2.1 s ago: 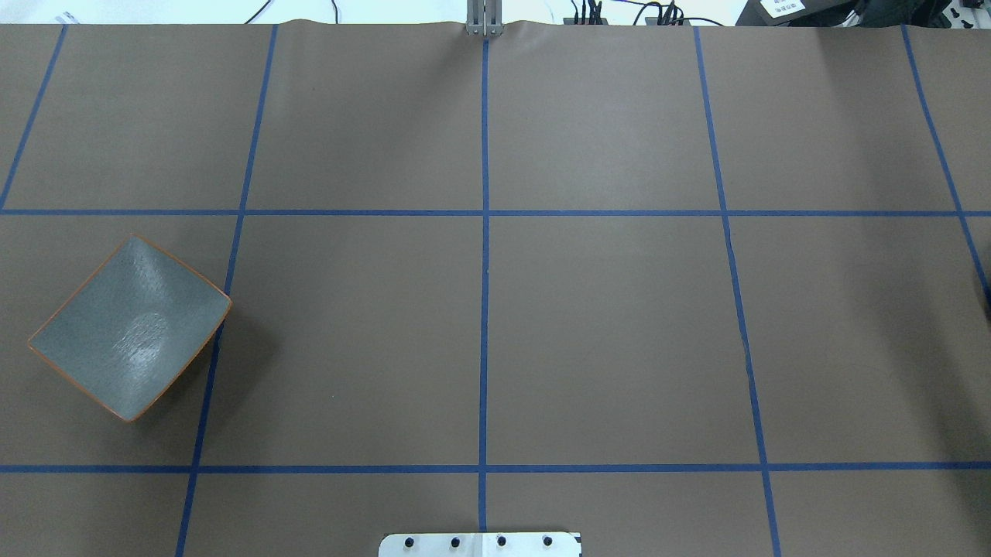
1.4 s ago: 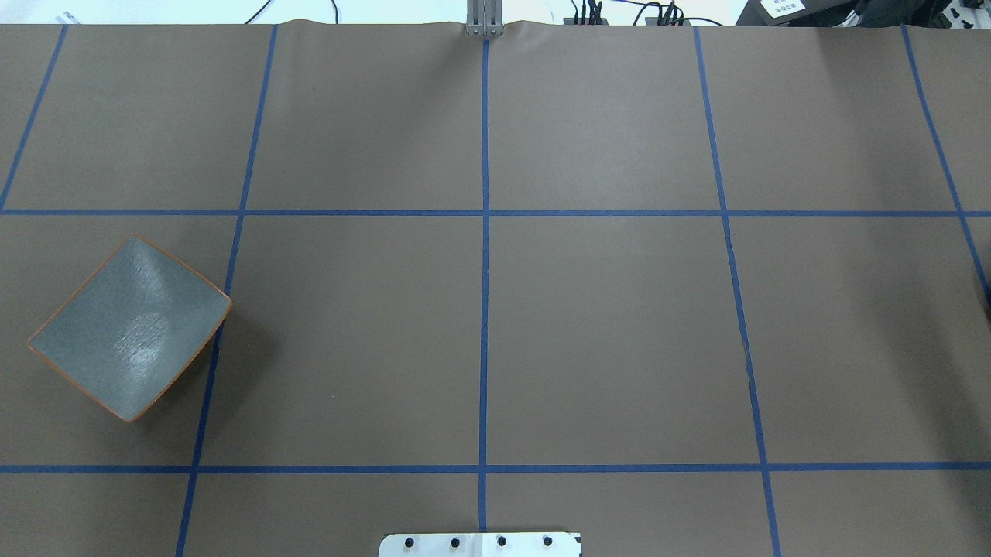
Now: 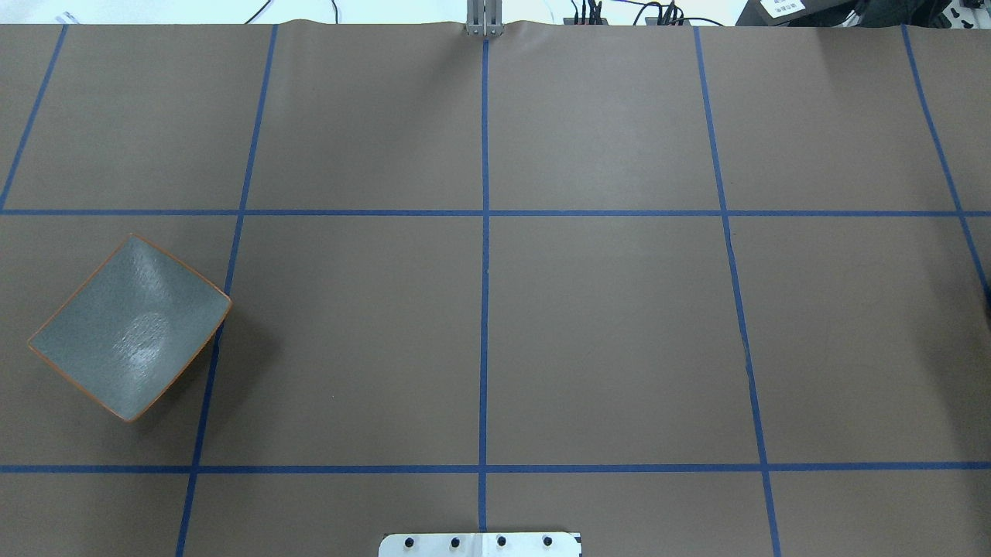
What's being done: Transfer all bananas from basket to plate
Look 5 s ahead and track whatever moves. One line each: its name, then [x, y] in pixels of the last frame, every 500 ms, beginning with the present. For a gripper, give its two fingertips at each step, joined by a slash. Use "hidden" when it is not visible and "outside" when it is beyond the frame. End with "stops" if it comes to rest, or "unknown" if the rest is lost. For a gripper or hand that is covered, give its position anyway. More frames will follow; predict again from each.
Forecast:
yellow banana: hidden hidden hidden hidden hidden hidden hidden hidden hidden [988, 266] [985, 238]

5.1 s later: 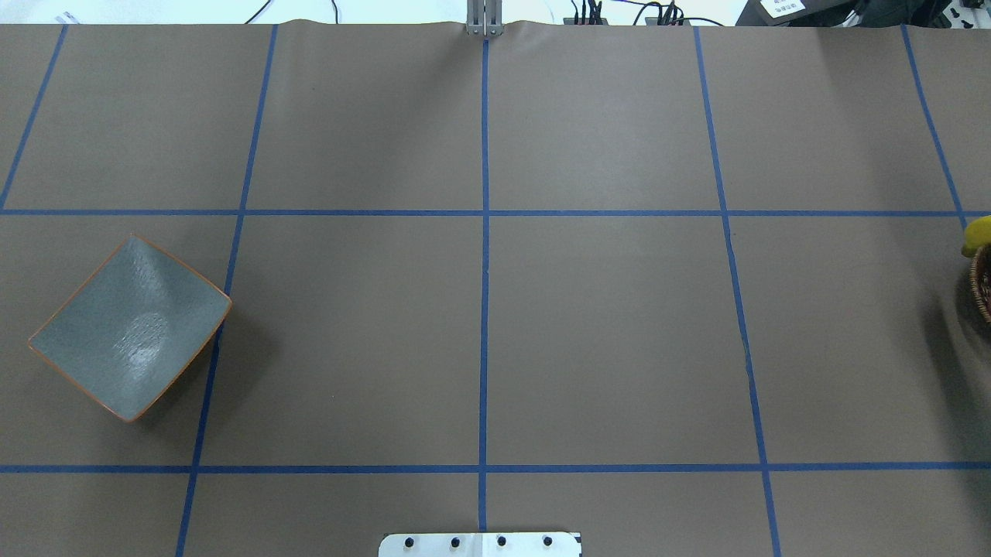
yellow banana: [985, 232] [975, 187] [897, 164] [762, 148] [584, 161] [505, 213] [477, 229] [460, 233] [457, 231] [455, 229] [403, 242]
robot's left gripper: outside outside/[5, 182] [56, 161]/[114, 156] [176, 159]/[236, 145] [273, 165]/[335, 142] [328, 164]/[384, 128] [389, 178]/[443, 132] [421, 206]/[474, 159] [432, 219]/[483, 174] [448, 217]/[480, 189] [451, 216]/[475, 195]
robot's right gripper: outside [989, 200]/outside [889, 169]/[907, 177] [755, 131]/[773, 146] [581, 164]/[597, 183] [489, 221]/[505, 238] [453, 245]/[470, 261] [446, 240]/[464, 257] [444, 234]/[461, 252] [441, 233]/[458, 250] [441, 230]/[468, 256]

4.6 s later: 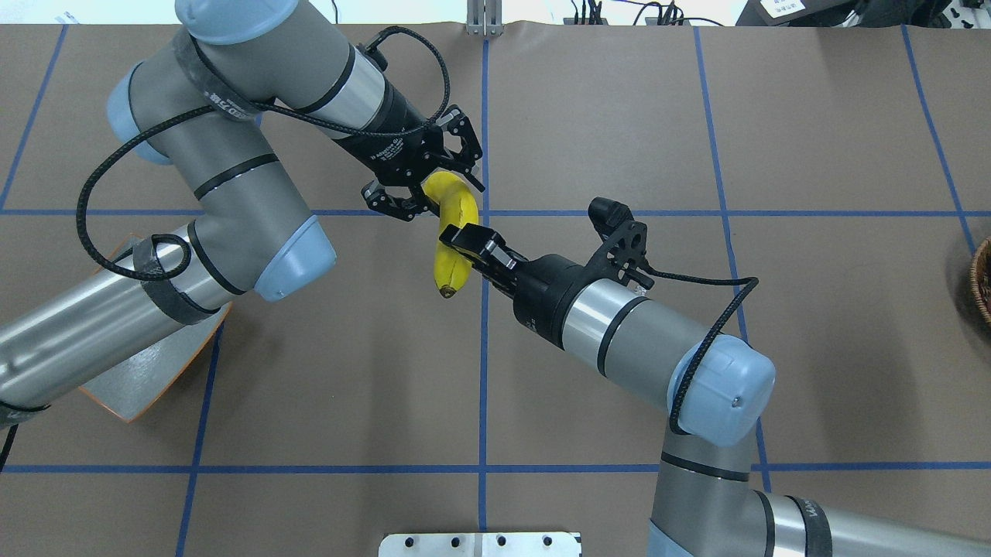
yellow banana: [455, 229] [397, 244] [339, 259] [254, 279] [143, 303] [92, 319] [129, 327] [146, 330] stops
robot's left gripper: [450, 216]/[479, 191] [450, 216]/[475, 196] [378, 234]/[402, 218] [247, 262]/[272, 251] [127, 285]/[155, 280] [102, 296]/[131, 292] [96, 303]/[128, 298] [97, 299]/[150, 293] [120, 291]/[179, 284] [134, 285]/[194, 275] [140, 285]/[200, 274]
robot's right gripper: [441, 233]/[458, 250] [441, 228]/[471, 257] [502, 236]/[531, 271] [555, 244]/[582, 274] [570, 247]/[599, 274] [570, 250]/[600, 276] [574, 252]/[603, 277] [603, 239]/[631, 263] [740, 226]/[774, 237] [960, 219]/outside outside

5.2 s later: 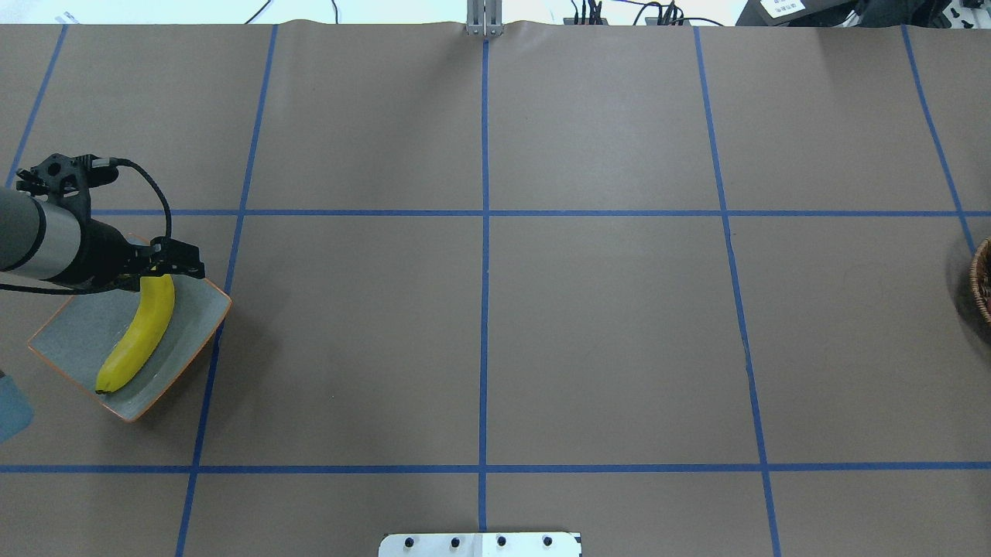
yellow banana: hidden hidden hidden hidden hidden hidden hidden [780, 152] [621, 188] [553, 220] [523, 235]
robot's left gripper: [142, 284]/[202, 272] [143, 283]/[202, 271] [143, 283]/[203, 271] [145, 283]/[204, 271] [159, 282]/[218, 269] [194, 268]/[252, 253] [287, 226]/[342, 201] [345, 202]/[400, 172] [408, 219]/[466, 189] [446, 209]/[504, 171] [467, 216]/[523, 172]
robot's right gripper: outside outside outside outside outside outside [947, 162]/[961, 167] [745, 147]/[763, 155] [598, 185]/[618, 194] [529, 223]/[550, 230] [501, 235]/[523, 239]

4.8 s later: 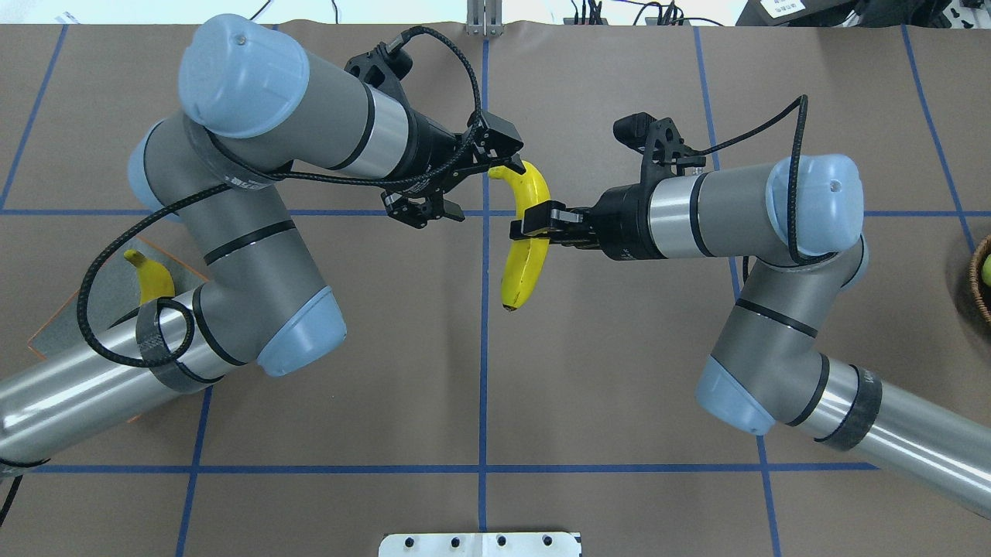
yellow banana: [526, 232] [515, 241] [504, 249] [500, 257] [492, 264] [359, 265] [206, 265] [90, 278] [50, 292] [61, 303] [91, 318]
robot's left gripper: [463, 212]/[519, 169] [472, 218]/[527, 175] [481, 223]/[533, 183] [499, 223]/[529, 200] [495, 225]/[519, 207] [397, 232]/[421, 221] [242, 229]/[270, 228] [106, 254]/[138, 258] [62, 269]/[96, 275] [74, 271]/[107, 277] [82, 284]/[117, 290]
robot's right gripper: [508, 231]/[529, 236] [492, 241]/[514, 244] [484, 249]/[507, 252] [480, 251]/[502, 253] [487, 249]/[534, 251] [557, 259]/[604, 262] [624, 245]/[669, 251] [633, 238]/[678, 245] stops

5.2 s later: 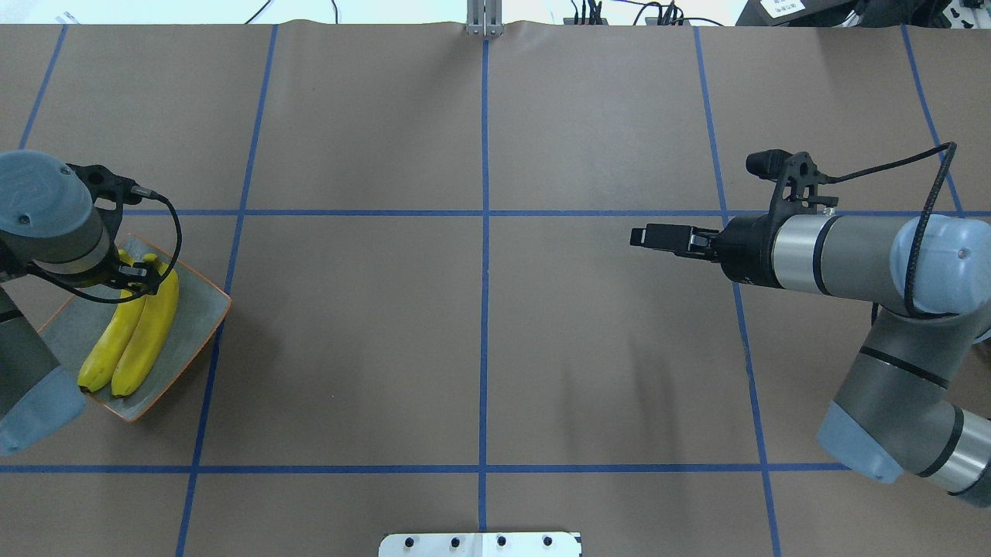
robot's left gripper: [73, 280]/[131, 291] [101, 261]/[171, 274] [140, 247]/[211, 260] [150, 245]/[221, 255] [151, 247]/[222, 256] stops
robot's right gripper: [629, 237]/[674, 246] [647, 226]/[691, 237] [768, 198]/[811, 210] [938, 204]/[985, 201] outside outside outside outside outside outside outside

